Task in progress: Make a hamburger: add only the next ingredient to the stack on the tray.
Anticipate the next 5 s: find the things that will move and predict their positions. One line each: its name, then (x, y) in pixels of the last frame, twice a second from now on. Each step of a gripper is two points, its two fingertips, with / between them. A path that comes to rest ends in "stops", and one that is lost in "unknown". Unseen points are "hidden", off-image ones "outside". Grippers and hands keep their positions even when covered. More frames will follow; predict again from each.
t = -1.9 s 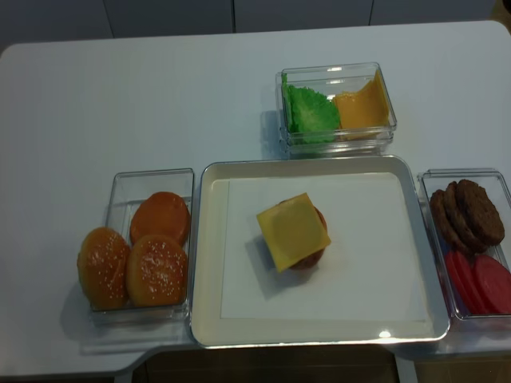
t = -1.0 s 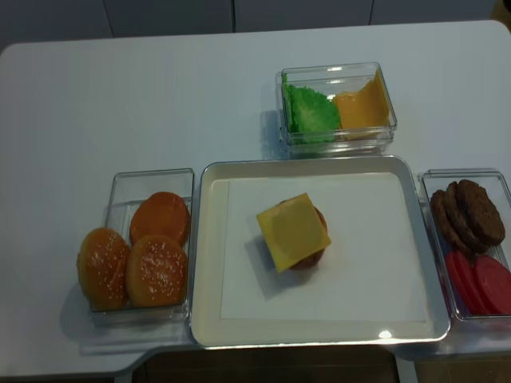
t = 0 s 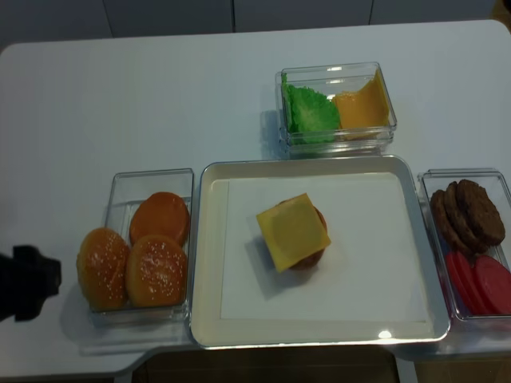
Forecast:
sesame top bun: (104, 268) (104, 268) (104, 268) (104, 268) (104, 269) (105, 269) (105, 266) (102, 250) (121, 214) (198, 202) (265, 190)
black robot gripper: (61, 271)/(54, 287) (97, 245)/(85, 260) (101, 237)/(83, 256) (106, 236)/(83, 253) (111, 244)/(85, 257) (110, 253)/(87, 261) (109, 256)/(88, 260) (106, 239)/(85, 244) (123, 201)/(104, 208) (197, 186)/(178, 196) (261, 173)/(243, 186)

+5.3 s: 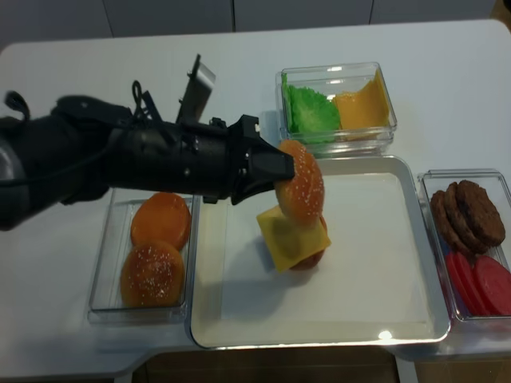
sesame top bun: (299, 183) (309, 190) (309, 202) (306, 207) (304, 209) (303, 216) (301, 221) (297, 221) (294, 221) (297, 223) (298, 224)
black robot gripper: (294, 167)/(276, 181) (303, 171)/(285, 186) (303, 182)/(286, 198) (300, 186)/(283, 202) (298, 189)/(280, 205) (296, 195)/(279, 211) (296, 197)/(277, 217) (299, 187)/(272, 218) (296, 190)/(267, 218) (300, 196)/(271, 222) (300, 197)/(270, 221)

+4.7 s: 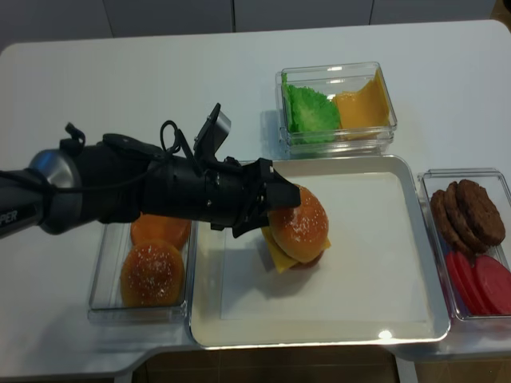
black robot gripper: (300, 196)/(271, 222) (300, 197)/(270, 221) (292, 191)/(265, 213) (275, 171)/(250, 187) (229, 157)/(206, 170) (161, 185)/(142, 197) (94, 225)/(80, 238) outside outside outside outside

